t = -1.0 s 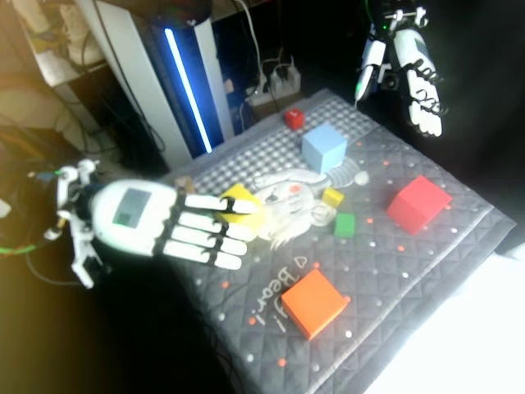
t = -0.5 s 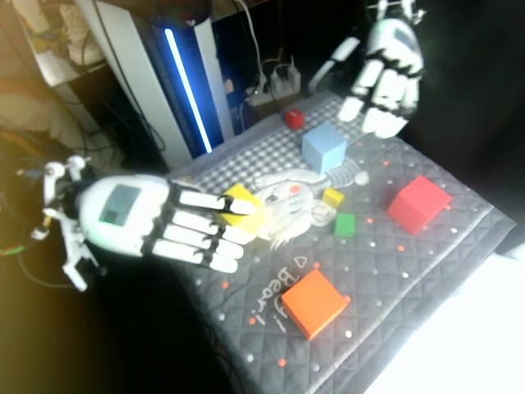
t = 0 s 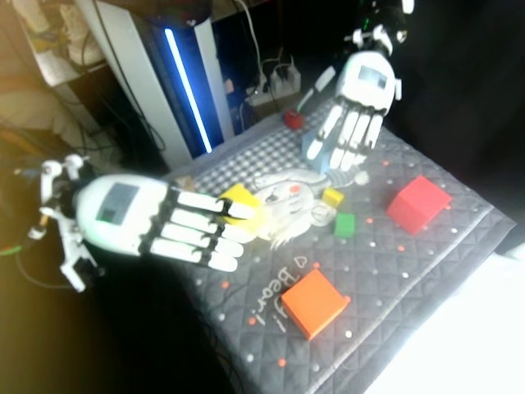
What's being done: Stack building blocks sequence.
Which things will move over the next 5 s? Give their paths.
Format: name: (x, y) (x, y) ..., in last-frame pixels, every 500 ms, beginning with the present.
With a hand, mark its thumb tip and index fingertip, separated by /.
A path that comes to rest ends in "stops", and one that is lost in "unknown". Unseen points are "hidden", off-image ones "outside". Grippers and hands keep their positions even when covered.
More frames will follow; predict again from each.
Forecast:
light blue cube: (324, 149) (324, 149) (354, 144) (427, 149) (441, 165) (432, 175) (430, 179) (430, 182) stops
left robot hand: (197, 209)/(253, 213) (197, 209)/(253, 213) (197, 210)/(252, 217) (197, 211)/(252, 217) (199, 213)/(253, 219) (200, 213)/(253, 220) (201, 212)/(255, 217) (200, 209)/(257, 212) (199, 206)/(260, 207) (218, 188)/(275, 175) (223, 194)/(279, 183)
right robot hand: (298, 110)/(310, 158) (311, 128)/(316, 172) (336, 130)/(355, 166) (397, 139)/(442, 171) (408, 155)/(457, 189) (402, 164)/(447, 201) (397, 160)/(451, 198) (387, 147)/(465, 181) (378, 134)/(479, 163) (348, 97)/(437, 100) (334, 90)/(407, 100)

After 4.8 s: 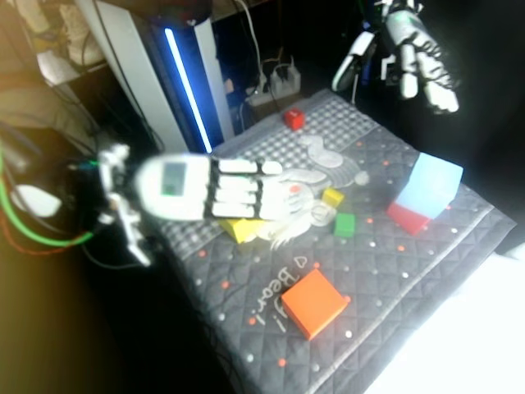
large yellow cube: (240, 213) (240, 213) hidden hidden hidden hidden (322, 294) (322, 294) (321, 297) (319, 301) (319, 304)
left robot hand: (223, 187)/(282, 168) (223, 205)/(275, 205) (250, 233)/(312, 235) (278, 261)/(350, 265) (287, 271)/(358, 278) (292, 277)/(358, 287) (294, 277)/(387, 284) (294, 275)/(406, 279) (291, 278)/(400, 286) (286, 284)/(389, 297) (283, 286)/(392, 296)
right robot hand: (335, 89)/(409, 97) (332, 92)/(404, 105) (333, 96)/(402, 109) (334, 99)/(401, 113) (333, 100)/(401, 113) (332, 99)/(402, 112) (332, 98)/(403, 110) stops

